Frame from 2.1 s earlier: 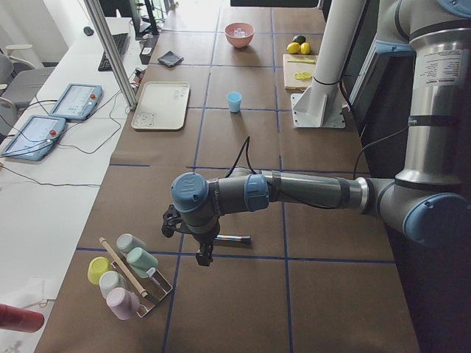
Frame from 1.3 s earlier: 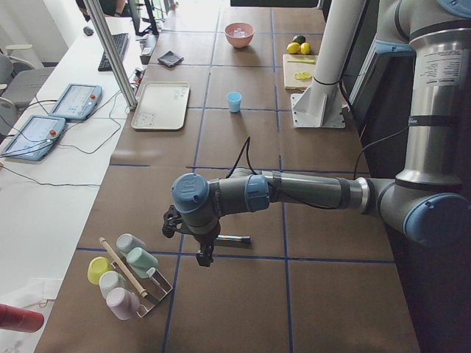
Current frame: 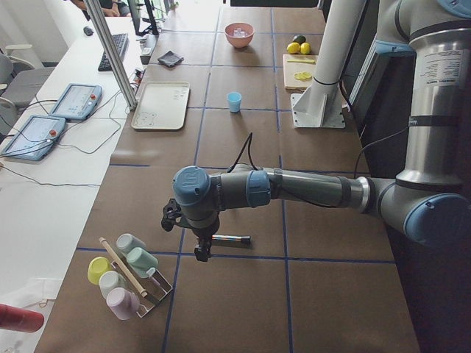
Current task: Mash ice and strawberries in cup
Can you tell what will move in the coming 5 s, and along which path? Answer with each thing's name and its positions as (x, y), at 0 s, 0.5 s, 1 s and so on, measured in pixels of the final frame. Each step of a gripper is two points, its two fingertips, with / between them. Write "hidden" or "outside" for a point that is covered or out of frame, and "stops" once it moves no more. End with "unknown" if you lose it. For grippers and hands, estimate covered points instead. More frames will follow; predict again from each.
robot's right gripper: (224, 4)/outside (226, 10)/(226, 4) (235, 20)/(235, 14) (239, 28)/(240, 22) (241, 33)/(241, 28) (242, 35)/(242, 31) (242, 36)/(242, 32) (242, 37)/(242, 32) (243, 37)/(242, 33) (242, 36)/(242, 34) (242, 28)/(242, 26)

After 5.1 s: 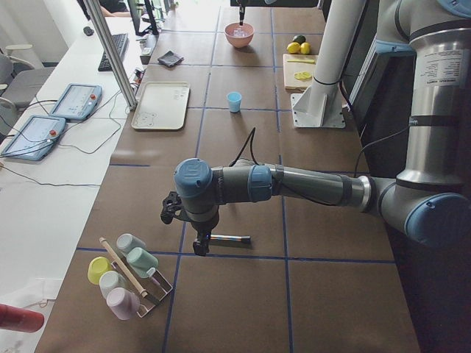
clear ice cube: (241, 26) (239, 45) (236, 65) (234, 82) (234, 90) hidden hidden hidden hidden hidden hidden
robot's left gripper: (206, 251)/(214, 224) (206, 251)/(214, 224) (206, 249)/(214, 223) (206, 248)/(214, 222) (205, 248)/(214, 221) (205, 246)/(214, 220) (205, 245)/(213, 219) (204, 244)/(213, 218) (204, 242)/(212, 215) (203, 239)/(211, 213) (203, 236)/(211, 210)
robot's right gripper: (240, 26)/(240, 25) (227, 34)/(227, 32) (230, 63)/(231, 61) (234, 85)/(235, 82) (234, 93)/(235, 90) (233, 94)/(234, 92) (233, 94)/(234, 91) (233, 95)/(235, 89) (232, 96)/(235, 87) (228, 87)/(232, 77) (229, 50)/(231, 42)

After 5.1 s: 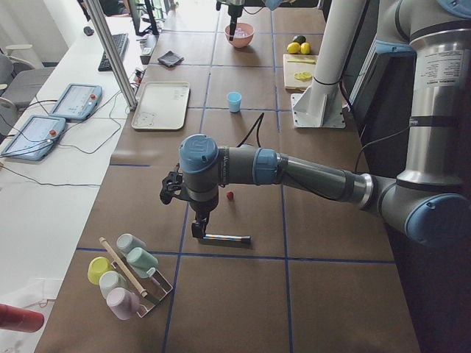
clear ice cube: (239, 32) (239, 32) (239, 32) (239, 32) (239, 32) (239, 32) (239, 32) (239, 32) (239, 32) (239, 29) (240, 22)
robot's right gripper: (230, 40)/(231, 32) (234, 22)/(233, 14) (237, 25)/(235, 17) (238, 29)/(237, 22) (239, 30)/(238, 24) (238, 31)/(238, 25) (239, 32)/(238, 26) (239, 33)/(238, 27) (239, 33)/(238, 28) (240, 30)/(240, 28) (243, 21)/(243, 19)

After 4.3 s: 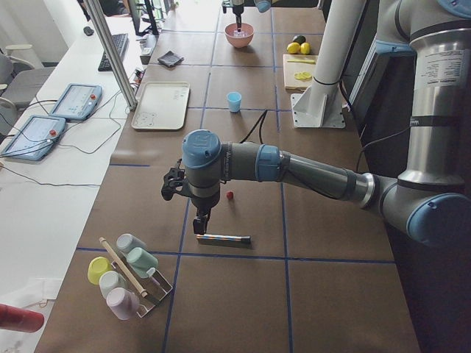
clear ice cube: (239, 32) (240, 25) (238, 27) (231, 49) (229, 66) (230, 82) (231, 95) hidden hidden hidden hidden
robot's right gripper: (239, 32)/(239, 30) (243, 23)/(243, 21) (236, 23)/(235, 21) (229, 45)/(229, 43) (229, 75)/(230, 72) (229, 92)/(230, 90) (231, 95)/(232, 92) (232, 95)/(232, 92) (231, 97)/(233, 87) (232, 85)/(234, 75) (234, 48)/(236, 40)

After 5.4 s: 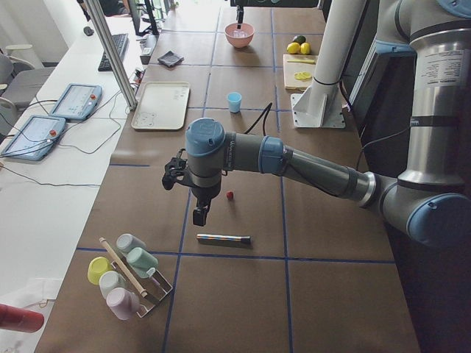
clear ice cube: (235, 35) (235, 35) (235, 35) (235, 35) (235, 35) (235, 35) (236, 33) (236, 30) (237, 27) (232, 35) (230, 50)
robot's right gripper: (238, 30)/(237, 22) (239, 26)/(237, 18) (236, 30)/(236, 23) (234, 33)/(235, 26) (234, 35)/(234, 28) (234, 35)/(234, 31) (235, 36)/(235, 31) (235, 35)/(235, 33) (237, 27)/(237, 25) (231, 26)/(231, 24) (231, 52)/(231, 50)

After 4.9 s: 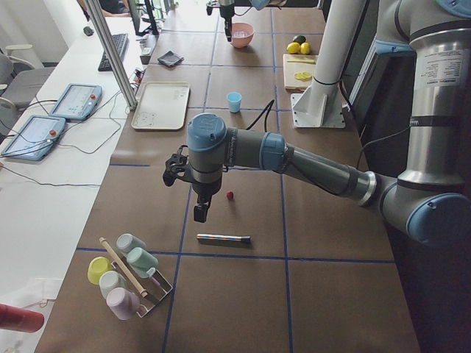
clear ice cube: (229, 42) (232, 71) (234, 91) (234, 93) hidden hidden hidden hidden hidden hidden hidden
robot's left gripper: (203, 220)/(211, 194) (203, 220)/(211, 195) (203, 221)/(211, 196) (203, 222)/(211, 197) (202, 222)/(210, 196) (202, 220)/(209, 195) (204, 207)/(212, 184) (218, 187)/(222, 166) (227, 186)/(228, 167) (229, 200)/(229, 182) (229, 202)/(229, 185)
robot's right gripper: (229, 43)/(230, 41) (233, 79)/(233, 77) (234, 92)/(235, 90) (234, 94)/(234, 92) (233, 95)/(234, 91) (232, 96)/(235, 85) (226, 84)/(230, 74) (223, 63)/(225, 54) (217, 49)/(219, 41) (215, 30)/(215, 22) (219, 18)/(218, 10)

